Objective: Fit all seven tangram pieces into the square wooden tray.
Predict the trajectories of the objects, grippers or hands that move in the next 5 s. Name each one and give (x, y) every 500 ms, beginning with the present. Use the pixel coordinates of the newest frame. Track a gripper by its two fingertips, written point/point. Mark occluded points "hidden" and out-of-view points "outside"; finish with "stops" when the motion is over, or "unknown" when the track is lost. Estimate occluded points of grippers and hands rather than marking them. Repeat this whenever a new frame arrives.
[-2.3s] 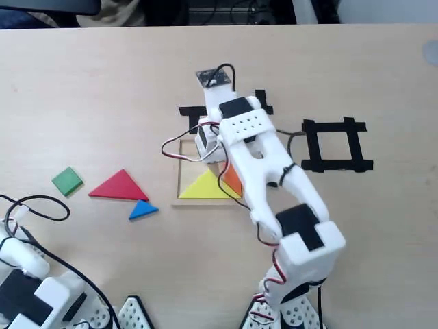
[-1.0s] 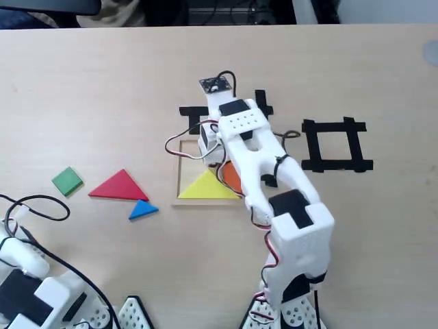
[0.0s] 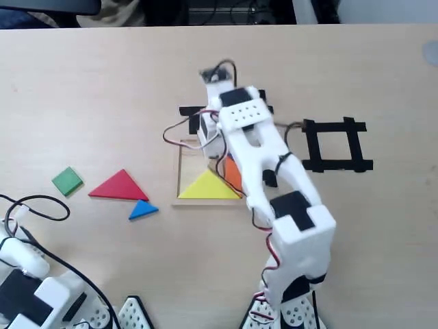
left gripper: (26, 239)/(19, 241) (26, 239)/(19, 241) (26, 239)/(19, 241) (26, 239)/(19, 241) (26, 239)/(19, 241) (26, 239)/(19, 241) (31, 236)/(23, 238) (38, 232)/(30, 233) (41, 190)/(26, 183) (52, 186)/(29, 172) (89, 195)/(64, 174)
right gripper: (214, 157)/(222, 154) (207, 152)/(214, 149) (208, 159)/(215, 156) (209, 163)/(217, 160) (213, 162)/(221, 159) (205, 137)/(213, 134) (202, 128)/(210, 125) (208, 140)/(216, 136) (233, 163)/(242, 159) (255, 172)/(264, 169) (270, 174)/(279, 172)

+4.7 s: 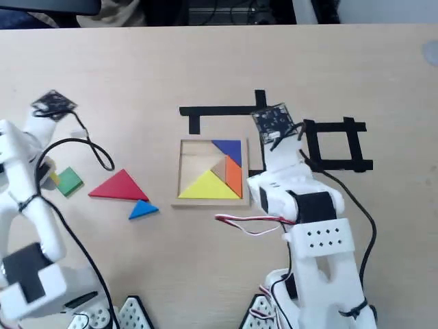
large red triangle: (120, 187) (120, 187) (120, 187) (120, 187) (120, 187) (120, 187) (117, 171) (116, 199) (116, 216) stops
left gripper: (56, 189)/(31, 173) (112, 199)/(86, 174) (126, 201)/(109, 171) (121, 203)/(103, 171) (123, 201)/(110, 172) (124, 189)/(109, 162) (116, 149)/(103, 141) (108, 159)/(89, 139) (95, 181)/(69, 152) (91, 222)/(64, 190) (106, 243)/(81, 213)
right gripper: (262, 175)/(271, 172) (275, 173)/(284, 171) stops

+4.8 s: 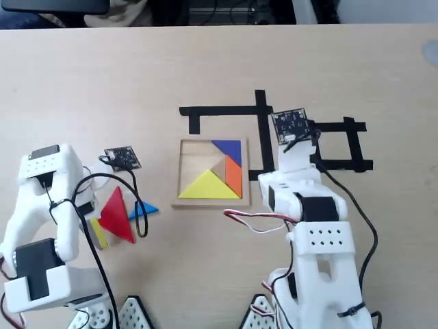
large red triangle: (116, 216) (117, 211) (123, 200) (131, 186) (130, 186) (129, 186) (128, 184) (128, 183) (126, 181) (119, 177) (114, 176)
left gripper: (105, 249)/(80, 217) (107, 234)/(84, 208) (110, 212)/(84, 192) (122, 189)/(89, 176) (156, 183)/(110, 177) (148, 179)/(104, 175) (144, 182)/(106, 174) (140, 185)/(108, 173) (133, 183)/(108, 170) (119, 174)/(104, 166) (121, 174)/(103, 177)

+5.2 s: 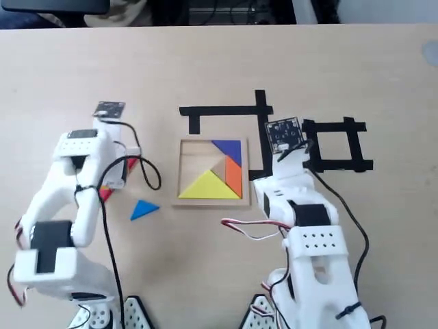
left gripper: (127, 176)/(103, 186) (112, 184)/(89, 185) (112, 184)/(89, 185) (112, 184)/(89, 185) (110, 184)/(87, 185) (106, 185)/(83, 185) (105, 184)/(82, 185) (102, 182)/(78, 184) (98, 179)/(74, 183) (98, 182)/(75, 185) (88, 182)/(67, 188)
right gripper: (268, 180)/(277, 178) (268, 181)/(276, 179) (268, 181)/(276, 179) (268, 181)/(276, 179) (268, 181)/(276, 179) (268, 181)/(276, 179) (267, 181)/(275, 179) (264, 181)/(273, 179) (261, 180)/(270, 178) (253, 169)/(262, 166) (243, 167)/(252, 164)

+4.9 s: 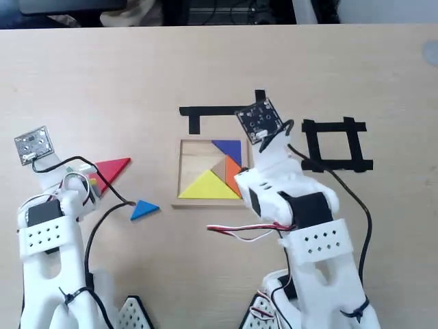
green square: (67, 181) (67, 181) (67, 181) (67, 181) (67, 181) (65, 179) (64, 177) (62, 174) (61, 172) stops
left gripper: (94, 182)/(73, 187) (64, 184)/(44, 193) (68, 189)/(45, 188) (71, 194)/(47, 183) (74, 199)/(48, 178) (74, 191)/(48, 172) (74, 187)/(48, 167) (72, 184)/(49, 163) (71, 180)/(49, 160) (71, 177)/(50, 158) (70, 172)/(51, 156)
right gripper: (244, 169)/(253, 166) (240, 158)/(249, 155) (231, 166)/(239, 163) (221, 175)/(229, 171) (211, 183)/(219, 179) stops

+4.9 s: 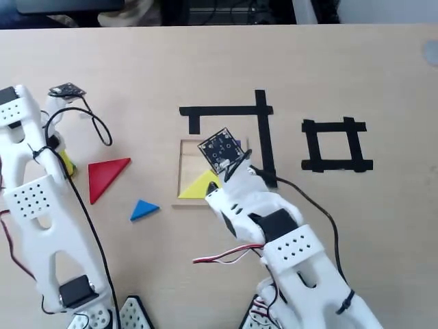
large red triangle: (104, 176) (104, 176) (104, 176) (104, 176) (104, 176) (104, 176) (108, 177) (112, 177) (114, 178) (116, 179) (120, 179)
green square: (60, 169) (66, 169) (68, 169) (68, 169) (68, 169) (71, 170) (78, 185) (81, 197) (81, 201) (81, 205) (101, 210)
left gripper: (71, 174)/(51, 157) (66, 162)/(54, 151) (63, 156)/(54, 148) (60, 153)/(52, 148) (55, 151)/(48, 147) (63, 153)/(55, 149) (83, 171)/(74, 166) (88, 187)/(78, 181) (80, 194)/(71, 189) (72, 201)/(64, 197) (94, 206)/(86, 203)

